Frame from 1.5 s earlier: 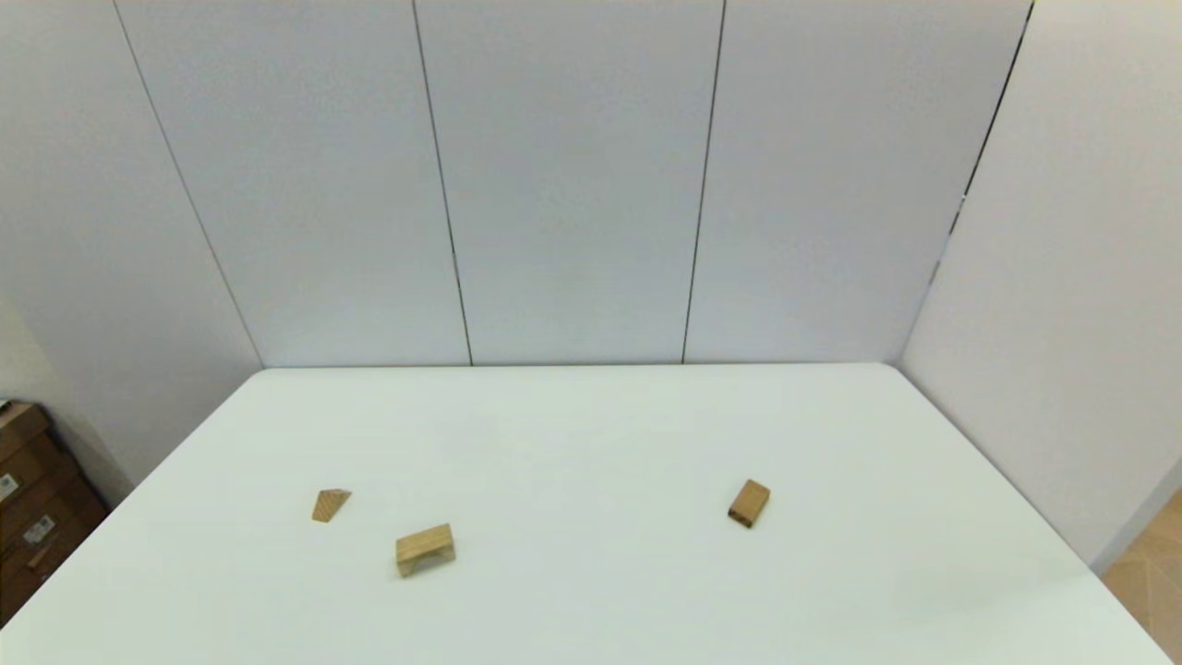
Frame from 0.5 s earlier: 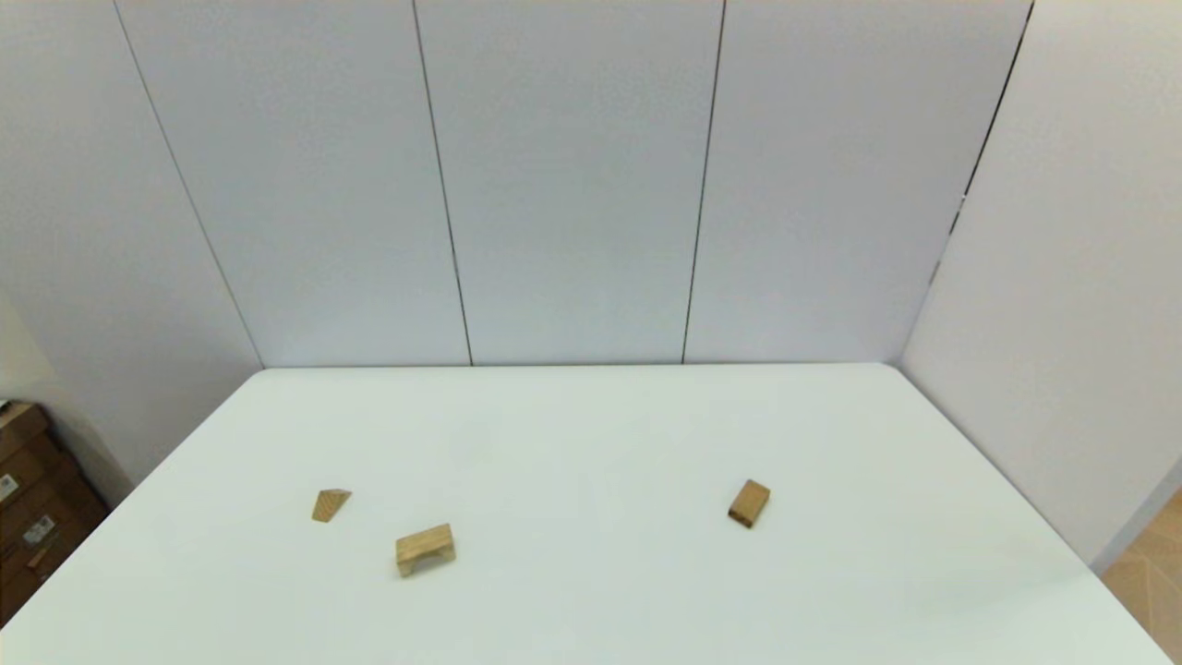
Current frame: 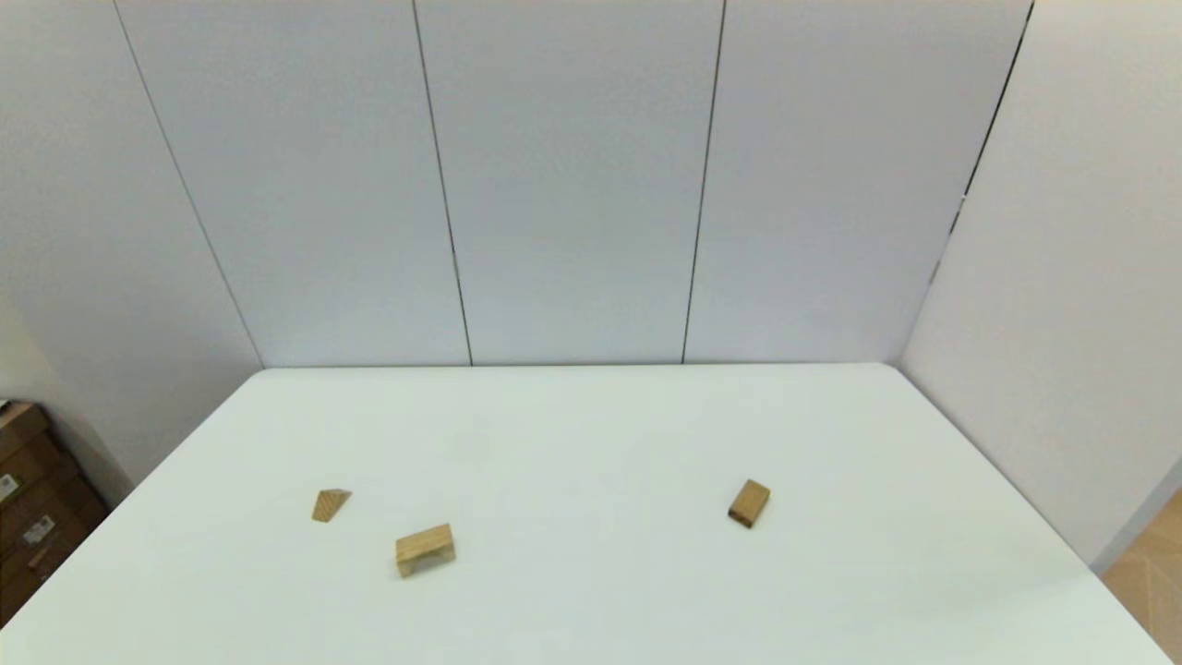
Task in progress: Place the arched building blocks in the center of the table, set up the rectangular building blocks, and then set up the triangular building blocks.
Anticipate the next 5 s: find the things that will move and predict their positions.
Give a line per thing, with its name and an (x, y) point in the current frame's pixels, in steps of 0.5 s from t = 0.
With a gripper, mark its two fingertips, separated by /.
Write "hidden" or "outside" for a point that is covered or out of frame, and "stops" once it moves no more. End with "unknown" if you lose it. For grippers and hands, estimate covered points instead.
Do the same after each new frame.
robot's left gripper: outside outside outside/(116, 496) (153, 419)/(246, 460) (272, 431)/(309, 492) (363, 473)/(383, 530) (387, 499)/(400, 556) (411, 500)/(418, 559) (424, 510)/(429, 573) (425, 520)/(429, 577) (426, 541)/(427, 556)

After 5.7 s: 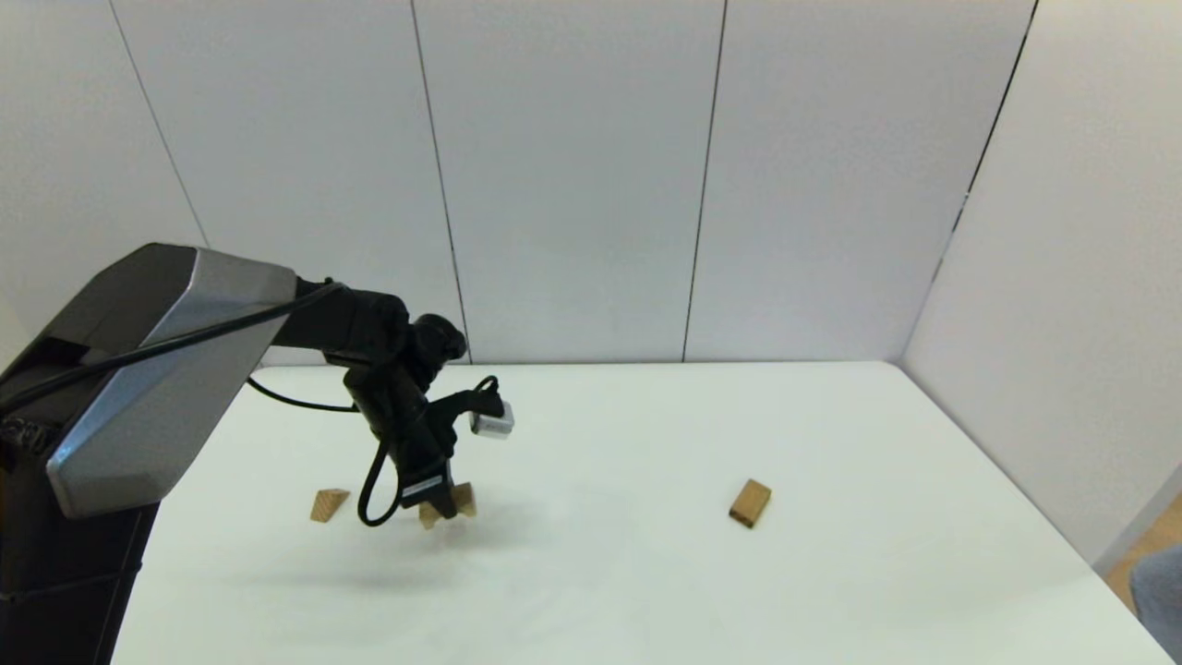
arched wooden block: (447, 506) (515, 478) (551, 507) (576, 532) (585, 542) (595, 552) (602, 559) stops
robot's left gripper: (449, 497)/(450, 512) (517, 466)/(518, 482) (555, 498)/(555, 516) (578, 525)/(578, 544) (583, 536)/(583, 555) (596, 540)/(598, 559) (603, 548)/(605, 567) (605, 548)/(607, 567) (603, 547)/(605, 567) (603, 541)/(605, 571) (599, 521)/(606, 582)

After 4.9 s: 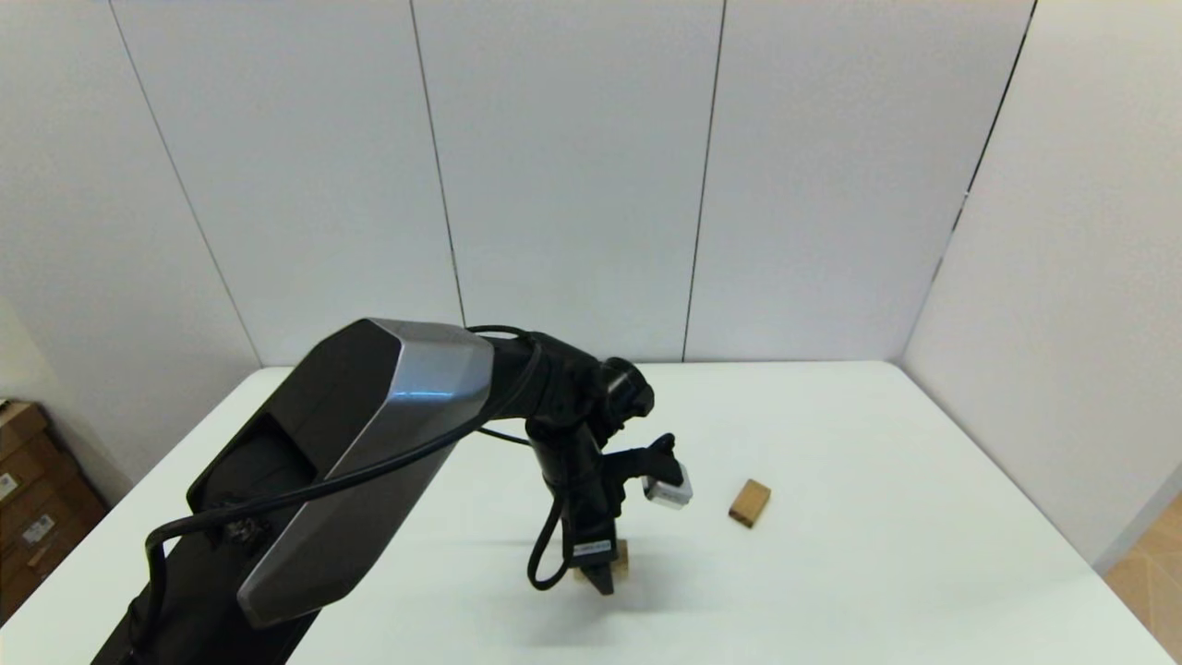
robot's left gripper: (600, 526)/(606, 584) (561, 432)/(580, 498) (344, 279)/(397, 346) outside/(74, 310) outside outside outside outside outside outside outside

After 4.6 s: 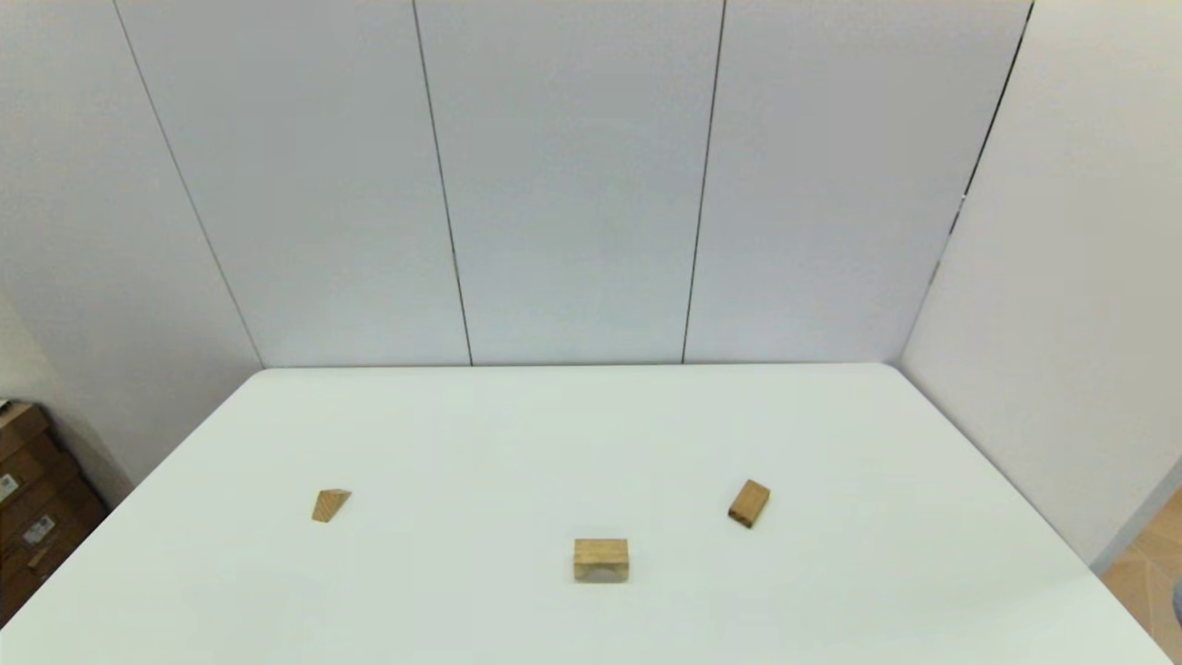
robot's right gripper: outside outside outside outside outside (1151, 470)/outside (995, 449)/(1105, 442) (920, 462)/(999, 435) (853, 482)/(922, 455) (790, 483)/(862, 464) (786, 488)/(870, 483)

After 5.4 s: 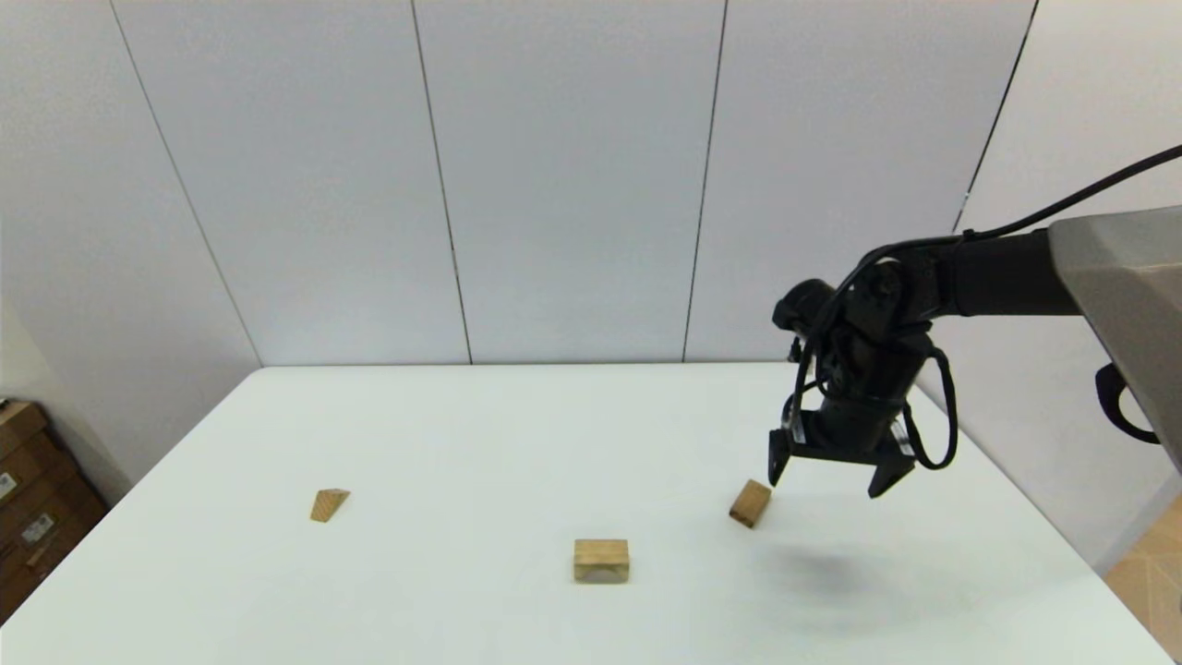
rectangular wooden block: (748, 504) (748, 504) (748, 504) (748, 504) (748, 504) (748, 504) (748, 504) (748, 482) (746, 453) (755, 443) (777, 474)
robot's right gripper: (780, 480)/(870, 489) (760, 485)/(854, 512) (736, 514)/(828, 542) (712, 490)/(793, 524) (712, 485)/(788, 520) (713, 484)/(786, 519) (725, 490)/(771, 512) (741, 489)/(758, 497) (739, 439)/(757, 446) (747, 431)/(763, 432) (774, 474)/(784, 465)

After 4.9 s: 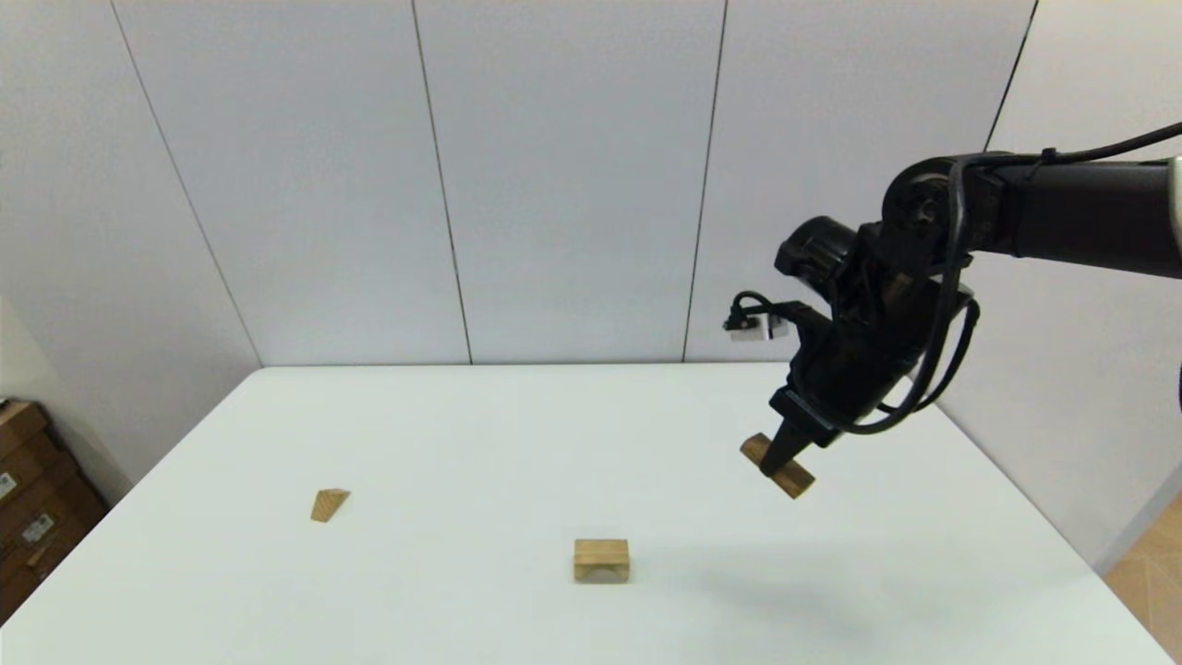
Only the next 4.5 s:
rectangular wooden block: (778, 465) (772, 528) (722, 549) (676, 530) (632, 521) (610, 531) (602, 535) (605, 538) (602, 543) (597, 548)
robot's right gripper: (770, 465)/(781, 457) (772, 535)/(772, 516) (726, 559)/(720, 537) (682, 541)/(679, 520) (627, 523)/(625, 503) (614, 547)/(611, 526) (609, 534)/(607, 514) (610, 544)/(607, 524) (607, 548)/(604, 528) (600, 553)/(598, 532)

